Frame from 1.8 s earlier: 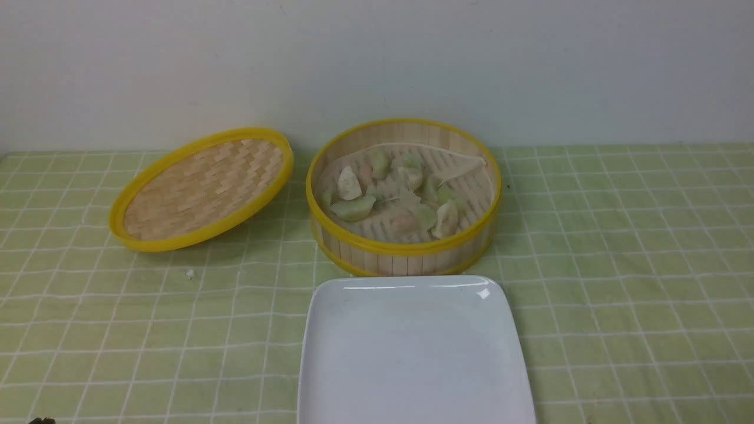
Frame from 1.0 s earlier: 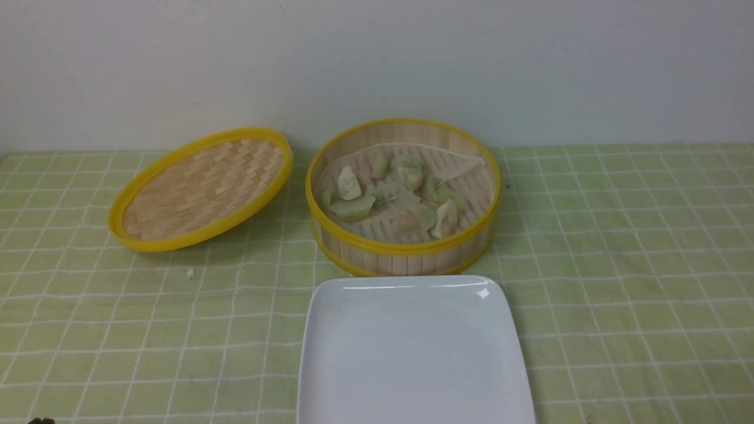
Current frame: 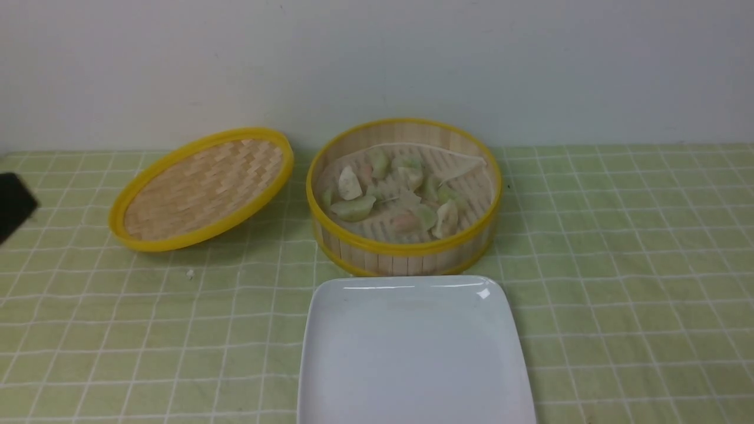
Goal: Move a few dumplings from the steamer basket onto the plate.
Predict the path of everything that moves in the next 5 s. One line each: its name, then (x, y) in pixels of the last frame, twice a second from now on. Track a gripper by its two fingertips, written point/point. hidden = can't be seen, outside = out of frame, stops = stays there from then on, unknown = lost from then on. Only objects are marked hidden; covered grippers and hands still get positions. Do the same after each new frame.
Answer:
green dumpling: (352, 208) (352, 208) (352, 208) (353, 208) (353, 196) (360, 171) (369, 255) (398, 382) (419, 416) stops
robot's left gripper: (15, 191)/(15, 191) (240, 193)/(240, 193) (351, 161)/(355, 163) (352, 183)/(377, 202) (355, 203)/(367, 213) (370, 142)/(381, 149) (382, 263)/(396, 270) (383, 318)/(417, 339) (294, 228)/(294, 228) (126, 294)/(126, 294) (63, 317)/(63, 317)
robot's right gripper: outside outside outside outside outside outside outside (703, 282)/(703, 282) (547, 164)/(548, 164) (449, 179)/(467, 176) (441, 203)/(467, 197)

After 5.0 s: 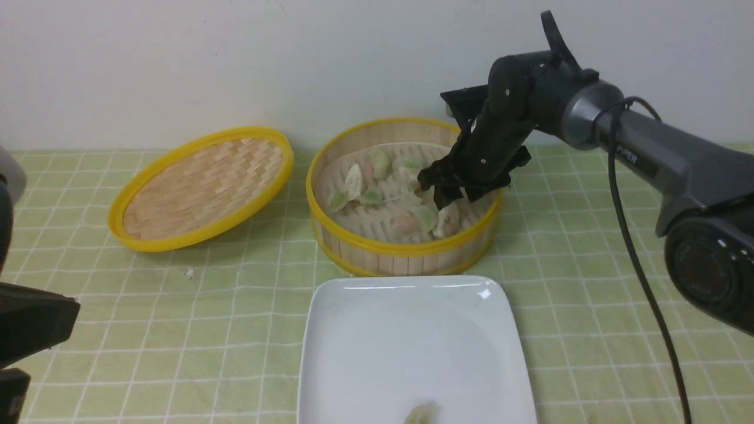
green dumpling: (450, 197) (461, 134) (448, 257) (439, 339) (437, 352) stops
pale pinkish-white dumpling: (445, 219) (448, 221) (448, 221) (448, 221) (448, 221) (448, 209) (448, 178) (429, 232) (401, 323) stops
robot's left gripper: (63, 317)/(63, 317) (63, 319)/(63, 319) (66, 316)/(66, 316) (71, 314)/(71, 314) (70, 315)/(70, 315) (69, 319)/(69, 319) (64, 327)/(64, 327) (64, 328)/(64, 328) (60, 336)/(60, 336) (64, 330)/(64, 330) (93, 271)/(93, 271)
robot's right gripper: (441, 203)/(467, 197) (449, 130)/(463, 126) (439, 256)/(455, 250) (417, 304)/(455, 289) (434, 193)/(476, 181) (431, 224)/(464, 215) (431, 157)/(453, 152) (390, 297)/(413, 287) (371, 275)/(406, 259) (530, 72)/(530, 72) outside

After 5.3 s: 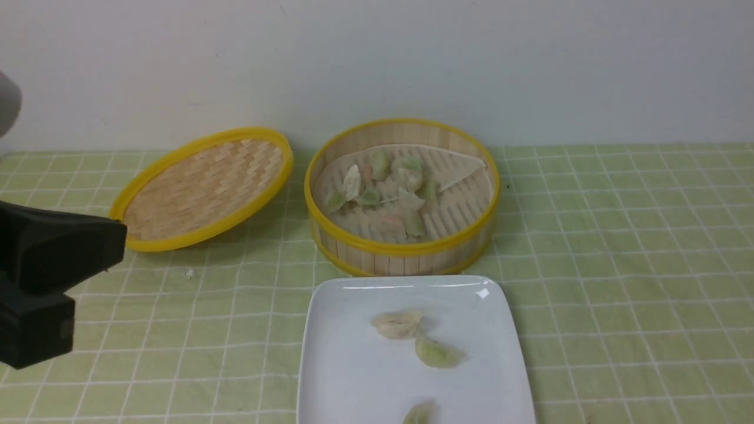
robot's left gripper: (116, 241)/(116, 241) outside outside (12, 371)/(12, 371) outside stops

